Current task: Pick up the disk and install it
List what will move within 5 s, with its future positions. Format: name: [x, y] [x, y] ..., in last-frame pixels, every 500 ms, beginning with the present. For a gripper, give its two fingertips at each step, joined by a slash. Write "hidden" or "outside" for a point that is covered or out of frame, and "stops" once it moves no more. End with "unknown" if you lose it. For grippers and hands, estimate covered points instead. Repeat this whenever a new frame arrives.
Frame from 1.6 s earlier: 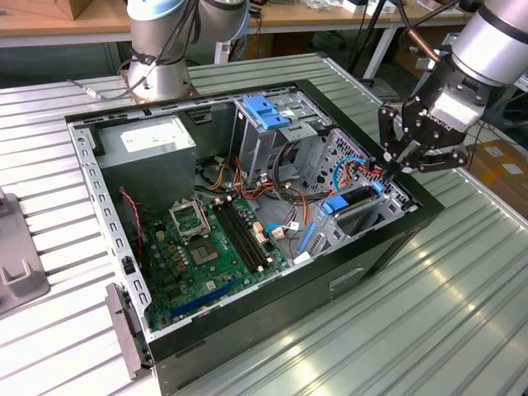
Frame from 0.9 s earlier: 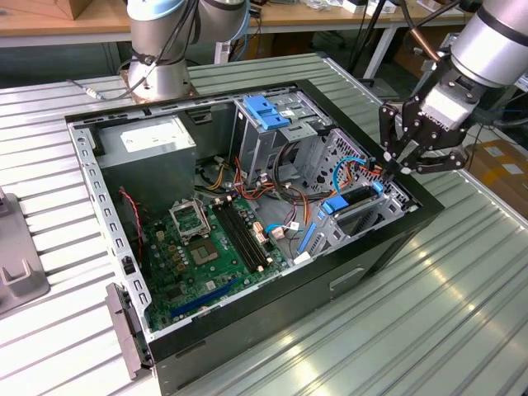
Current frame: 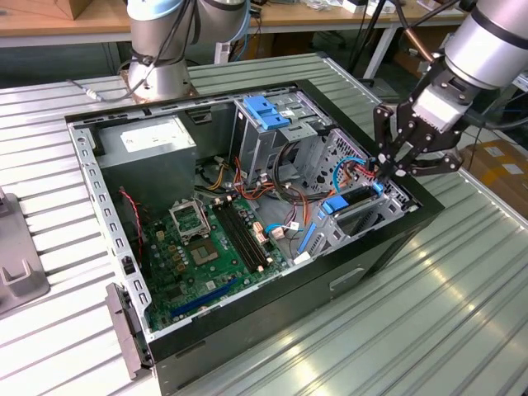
black power connector with coloured wires: [375, 178] [372, 180] [371, 182] [369, 183] [367, 185] [366, 185] [362, 187] [357, 188] [356, 187] [358, 186] [360, 184]
gripper: [383, 174]/[387, 178] [380, 177]/[384, 180] [380, 179]/[384, 182] [378, 180]/[382, 183] [375, 181]/[379, 185] [374, 182]/[378, 186] [370, 184]/[374, 188] [364, 185]/[368, 189] [363, 183]/[366, 187] [365, 182]/[369, 186] [367, 181]/[371, 184]

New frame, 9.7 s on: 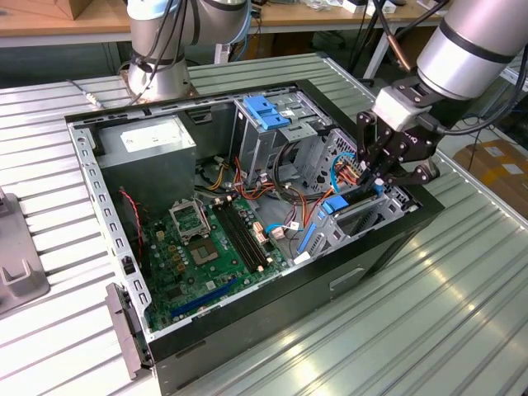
black power connector with coloured wires: [359, 187] [360, 185] [361, 183] [362, 181] [364, 177] [366, 173] stops
gripper: [365, 183]/[369, 187] [365, 183]/[369, 187] [365, 184]/[368, 188] [366, 182]/[369, 186] [371, 174]/[375, 177] [374, 169]/[378, 173] stops

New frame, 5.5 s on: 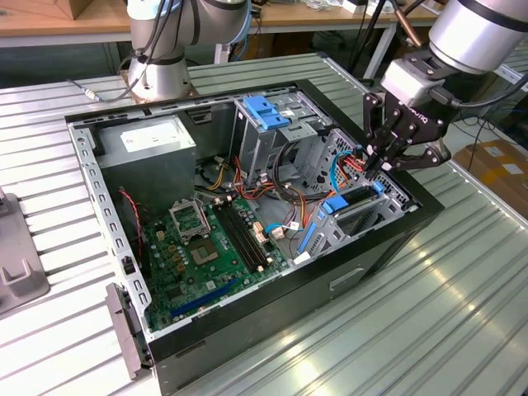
black power connector with coloured wires: [364, 172] [363, 174] [362, 175] [361, 176] [360, 178] [359, 179] [358, 181] [358, 183] [359, 185] stops
gripper: [371, 169]/[375, 173] [370, 170]/[374, 174] [369, 171]/[373, 175] [369, 173]/[372, 176] [368, 174]/[371, 178] [367, 176]/[370, 180] [365, 178]/[369, 181] [365, 179]/[368, 183] [367, 181]/[370, 185] stops

